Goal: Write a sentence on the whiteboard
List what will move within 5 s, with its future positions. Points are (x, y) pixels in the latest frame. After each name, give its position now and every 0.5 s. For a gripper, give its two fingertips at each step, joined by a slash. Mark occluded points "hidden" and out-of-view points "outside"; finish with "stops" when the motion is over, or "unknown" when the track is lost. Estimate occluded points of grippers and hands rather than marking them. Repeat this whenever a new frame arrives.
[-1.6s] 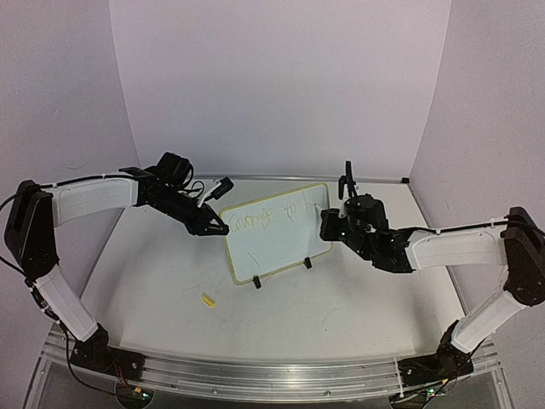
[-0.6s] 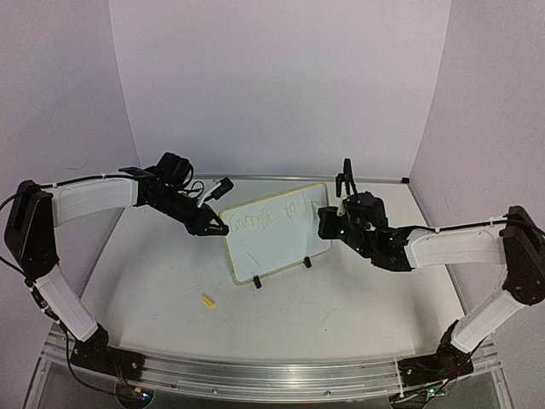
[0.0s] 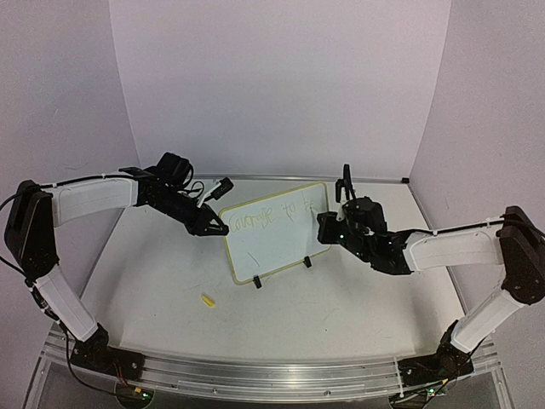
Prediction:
white marker pen: (321, 218) (323, 218) (325, 217) (319, 222) (287, 243) (257, 258) (254, 254) (256, 260) stops
right gripper: (317, 218)/(319, 214) (319, 218)/(322, 213) (322, 217)/(324, 213) (315, 223)/(318, 218) (283, 244)/(286, 239) (253, 260)/(255, 256) (251, 255)/(252, 251) (252, 262)/(254, 258) stops

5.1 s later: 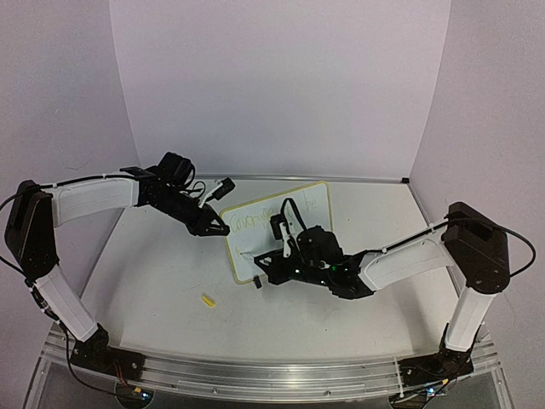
white marker pen: (257, 260) (257, 259) (257, 257) (253, 250) (252, 250) (254, 253) (257, 256) stops
right gripper: (254, 261)/(255, 256) (253, 260)/(255, 256) (253, 258)/(254, 253) (249, 251)/(251, 247) (249, 251)/(250, 247) (250, 254)/(252, 250) (253, 257)/(254, 253) (257, 257)/(259, 253) stops

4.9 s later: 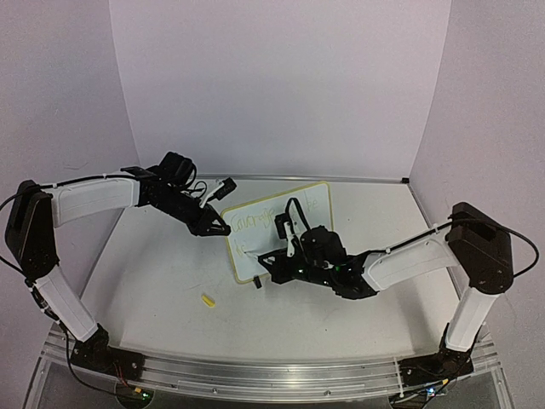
white marker pen: (261, 258) (260, 255) (258, 252) (259, 248) (261, 245) (261, 243) (265, 256) (270, 260) stops
right gripper: (257, 260)/(259, 256) (256, 257)/(258, 253) (255, 254)/(257, 249) (256, 250)/(257, 246) (257, 246)/(259, 241) (258, 244)/(260, 239) (262, 257)/(263, 253) (266, 261)/(268, 257) (269, 257)/(270, 253) stops

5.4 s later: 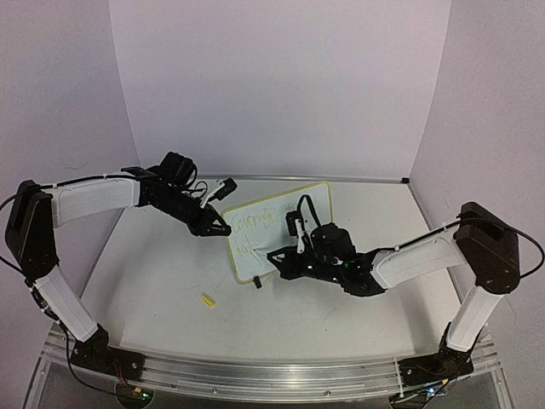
white marker pen: (269, 256) (269, 251) (268, 244) (268, 251) (276, 257) (278, 251) (278, 254) (278, 254) (294, 236) (313, 227) (353, 235)
left gripper: (228, 234)/(231, 228) (228, 234)/(231, 228) (228, 234)/(231, 228) (228, 234)/(231, 228) (228, 234)/(231, 228) (228, 234)/(231, 228) (228, 234)/(231, 228) (228, 234)/(231, 228) (225, 235)/(226, 229) (216, 212)/(217, 205) (204, 253)/(204, 247)
right gripper: (266, 257)/(267, 253) (266, 252)/(268, 248) (265, 245)/(267, 241) (265, 252)/(267, 247) (271, 258)/(273, 254) (274, 252)/(276, 248) (275, 255)/(277, 251) (275, 255)/(277, 251) (291, 237)/(293, 232) (309, 228)/(311, 224) (350, 237)/(352, 233)

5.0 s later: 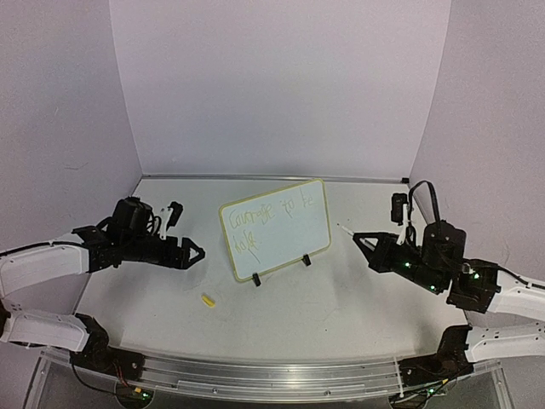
white marker pen: (356, 236) (341, 256) (340, 256) (337, 257) (337, 257) (338, 258) (339, 258) (339, 258) (340, 258) (341, 245) (338, 232)
yellow marker cap: (208, 300) (208, 300) hidden (208, 300) (208, 300) (209, 300) hidden hidden hidden (222, 298) (235, 276)
left gripper: (204, 256)/(204, 251) (226, 285)/(225, 279) (228, 299)/(229, 293) (214, 291)/(215, 286) (214, 300)/(217, 295) (222, 300)/(226, 295) (232, 309)/(238, 301) (232, 313)/(238, 303) (231, 313)/(236, 303) (224, 308)/(229, 300) (234, 281)/(237, 275)
right gripper: (353, 238)/(355, 233) (337, 256)/(340, 252) (336, 256)/(338, 251) (333, 257)/(336, 253) (333, 257)/(336, 253) (334, 258)/(336, 254) (334, 259)/(337, 254) (335, 258)/(338, 254) (336, 258)/(338, 254) (337, 245)/(339, 241) (334, 233)/(335, 229)

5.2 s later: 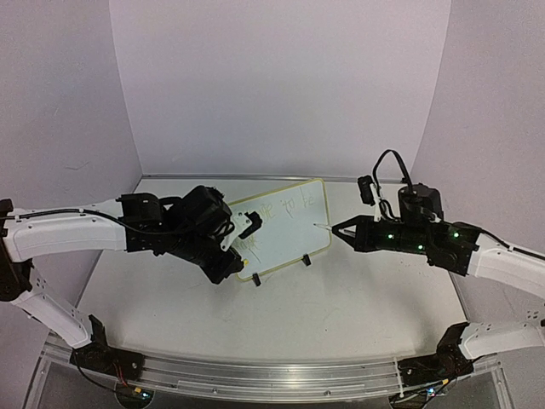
white marker pen: (336, 229) (305, 246) (297, 260) (295, 264) (294, 265) (292, 264) (290, 264) (289, 266) stops
yellow marker cap: (242, 264) (247, 262) (253, 273) (255, 274) (257, 275) (257, 276) (257, 276) (259, 277) (261, 278) (266, 277) (270, 276)
left gripper: (241, 269)/(243, 263) (245, 267)/(248, 262) (252, 278)/(253, 273) (254, 279)/(256, 274) (255, 280)/(257, 275) (255, 280)/(257, 275) (255, 280)/(257, 275) (257, 281)/(259, 276) (259, 282)/(261, 276) (263, 281)/(265, 275) (267, 279)/(269, 273)
right gripper: (331, 231)/(333, 227) (302, 249)/(303, 245) (294, 262)/(294, 257) (293, 266)/(293, 261) (292, 268)/(291, 262) (289, 267)/(289, 262) (288, 267)/(288, 262) (286, 268)/(286, 263) stops

